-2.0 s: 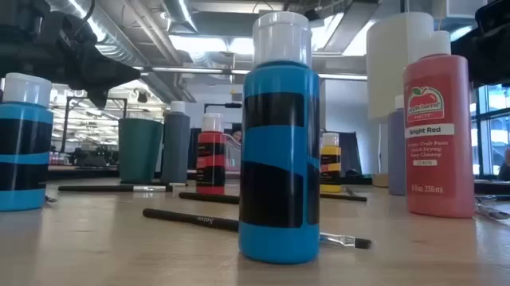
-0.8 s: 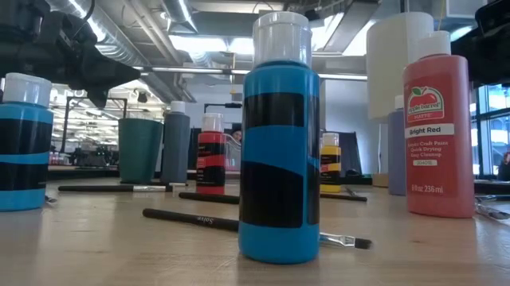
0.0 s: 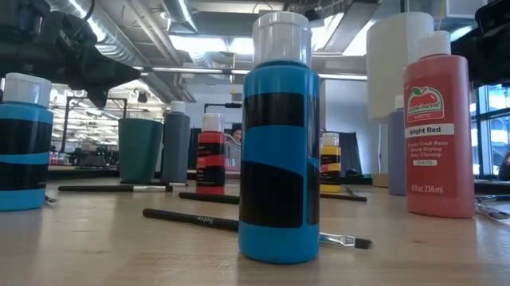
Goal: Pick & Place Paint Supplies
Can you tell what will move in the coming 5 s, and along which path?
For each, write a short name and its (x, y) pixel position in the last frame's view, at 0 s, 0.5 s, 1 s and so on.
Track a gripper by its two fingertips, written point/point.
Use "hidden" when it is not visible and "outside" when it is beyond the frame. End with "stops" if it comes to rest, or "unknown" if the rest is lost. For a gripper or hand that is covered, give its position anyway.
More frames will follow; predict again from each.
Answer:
robot's left gripper: (140, 76)/(140, 76) (140, 76)/(140, 76) (140, 76)/(140, 76) (140, 76)/(140, 76) (141, 71)/(141, 70) (141, 70)/(141, 70) (142, 67)/(142, 65) (140, 34)/(137, 26) (139, 31)/(132, 19) (141, 38)/(137, 25) (140, 35)/(136, 20)
robot's right gripper: (441, 47)/(441, 47) (441, 47)/(441, 47) (439, 46)/(439, 46) (438, 45)/(438, 45) (433, 32)/(419, 41) (445, 26)/(412, 46) (445, 19)/(412, 40) (430, 35)/(405, 52) (420, 44)/(407, 59) (413, 63)/(405, 77) (400, 89)/(400, 99)

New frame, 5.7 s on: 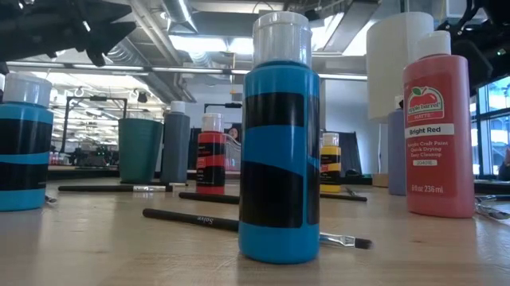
purple paint bottle: (401, 148) (401, 148) (401, 148) (401, 148) (401, 148) (401, 148) (401, 148) (401, 148) (400, 148) (399, 148) (396, 138)
robot's left gripper: (137, 26)/(132, 11) (135, 24)/(133, 11) (135, 24)/(133, 12) (135, 25)/(133, 12) (136, 27)/(134, 15) (137, 28)/(135, 16) (137, 28)/(135, 16) (138, 31)/(136, 19) stops
robot's right gripper: (399, 104)/(400, 110) (399, 107)/(400, 111) (399, 107)/(400, 112) (400, 108)/(400, 111) (400, 108)/(400, 111) (399, 107)/(399, 110) (397, 105)/(399, 109) (397, 104)/(399, 109) (395, 104)/(397, 108) (388, 109)/(391, 113) (389, 110)/(390, 113)

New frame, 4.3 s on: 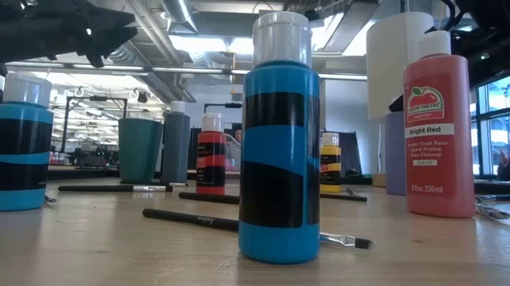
purple paint bottle: (399, 148) (398, 148) (392, 123) (386, 100) (379, 84) (373, 75) (363, 63) (351, 48) (334, 43) (330, 41) (320, 31)
robot's left gripper: (138, 31)/(136, 19) (139, 33)/(137, 22) (139, 34)/(137, 22) (140, 30)/(133, 18) (157, 27)/(148, 10) (164, 22)/(159, 5) (164, 24)/(159, 7) (168, 23)/(163, 6) (195, 29)/(192, 15) (197, 21)/(190, 8) (197, 15)/(190, 1)
robot's right gripper: (390, 110)/(394, 113) (389, 110)/(391, 113) (383, 93)/(385, 97) (378, 64)/(380, 68) (370, 53)/(372, 57) (365, 37)/(366, 41) (363, 34)/(364, 39) (354, 11)/(354, 17) (336, 5)/(336, 11) outside/(331, 6) outside/(323, 5)

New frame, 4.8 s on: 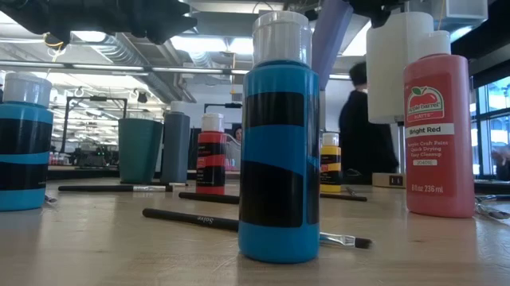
purple paint bottle: (327, 38) (311, 19) (300, 19) (290, 19) (279, 19) (270, 27) (267, 33) (269, 33) (267, 30) (255, 10) (260, 3)
robot's left gripper: (197, 21)/(190, 9) outside (242, 1)/outside (260, 12)/(258, 0) (262, 15)/(262, 0) (267, 29)/(270, 18) (273, 21)/(277, 9) (279, 30)/(281, 22) (278, 33)/(281, 25) outside outside
robot's right gripper: outside/(330, 4) outside outside outside outside outside outside outside outside/(291, 2) outside outside

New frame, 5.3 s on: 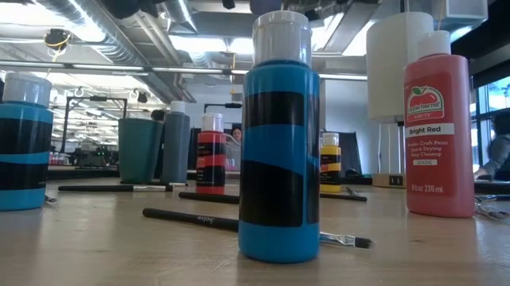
purple paint bottle: (265, 1) hidden hidden hidden hidden (279, 4) (281, 8) (283, 11) (281, 11) stops
robot's right gripper: outside outside outside outside outside outside/(282, 3) outside/(281, 1) outside/(277, 4) outside/(267, 10) stops

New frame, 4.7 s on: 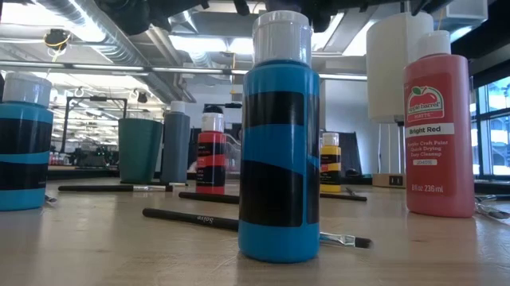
robot's right gripper: outside/(266, 7) outside/(266, 7) outside/(267, 8) outside/(266, 7) outside/(267, 10) (263, 1)/(267, 12) stops

